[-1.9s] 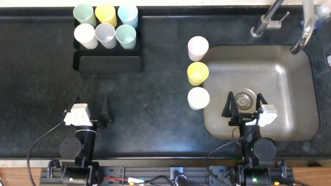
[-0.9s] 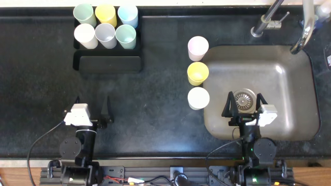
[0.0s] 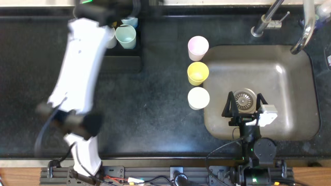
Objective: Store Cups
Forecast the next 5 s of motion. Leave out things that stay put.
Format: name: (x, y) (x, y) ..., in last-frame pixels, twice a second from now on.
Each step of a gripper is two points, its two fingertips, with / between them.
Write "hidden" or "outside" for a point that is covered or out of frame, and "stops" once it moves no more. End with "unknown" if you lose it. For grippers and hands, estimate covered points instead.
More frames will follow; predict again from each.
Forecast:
pink cup: (198, 49) (198, 49) (198, 49) (198, 47) (196, 42) (155, 26) (106, 41) (88, 55) (82, 53) (84, 55) (84, 57)
robot's left gripper: (138, 4)/(166, 4) (168, 32)/(193, 28) (171, 41)/(196, 36) (171, 46)/(195, 41) (182, 47)/(184, 46) (156, 28)/(157, 28) (92, 52)/(92, 51) (78, 64)/(78, 63) (71, 61)/(71, 60) (75, 62)/(75, 62) (73, 69)/(80, 59)

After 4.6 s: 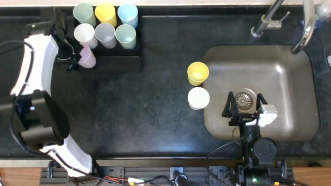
yellow cup: (198, 73) (198, 73) (198, 73) (198, 73) (198, 73) (189, 69) (146, 55) (101, 47) (103, 52) (104, 55) (104, 55)
robot's left gripper: (76, 63)/(76, 63) (70, 74)/(83, 55) (64, 64)/(79, 41) (166, 65)/(190, 58) (174, 76)/(198, 71) (185, 73)/(185, 73) (129, 53)/(129, 53) (88, 52)/(88, 52) (94, 60)/(94, 60) (96, 62)/(97, 62) (87, 70)/(105, 53)

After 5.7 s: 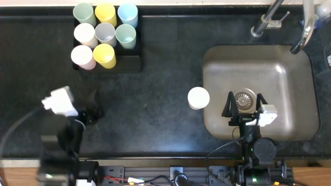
white cup: (199, 98) (199, 98) (199, 98) (199, 98) (199, 98) (199, 98) (199, 98) (199, 98) (199, 98) (173, 83) (148, 67)
robot's left gripper: (69, 98)/(95, 91) (77, 96)/(105, 97) (77, 95)/(105, 97) (80, 95)/(108, 97) stops
robot's right gripper: (232, 93)/(259, 95) (232, 93)/(259, 95) (232, 93)/(260, 95) (232, 93)/(259, 95) (232, 93)/(259, 95) (230, 101)/(259, 101) (222, 105)/(250, 96) (209, 105)/(231, 91) (205, 100)/(226, 87) (212, 93)/(216, 91) (190, 55)/(190, 55)

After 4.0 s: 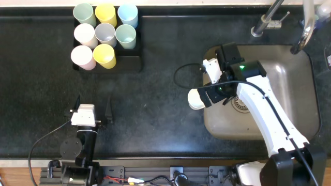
white cup: (199, 98) (173, 83) (148, 67) (123, 52) (127, 53) (129, 55) (131, 57) (131, 58) (128, 58) stops
robot's right gripper: (205, 100)/(226, 87) (212, 93)/(216, 91) (190, 55)/(190, 55) (135, 46)/(135, 46) (139, 46)/(139, 46) (139, 48)/(139, 48) (140, 50)/(140, 50) (138, 56)/(145, 50) (134, 51)/(153, 35) (211, 26)/(245, 18) (218, 84)/(246, 83)

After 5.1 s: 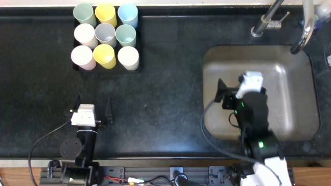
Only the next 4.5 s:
robot's right gripper: (222, 82)/(250, 83) (241, 89)/(268, 95) (243, 92)/(270, 98) (243, 92)/(270, 98) (242, 92)/(270, 98) (242, 92)/(269, 98) (234, 94)/(263, 96) stops

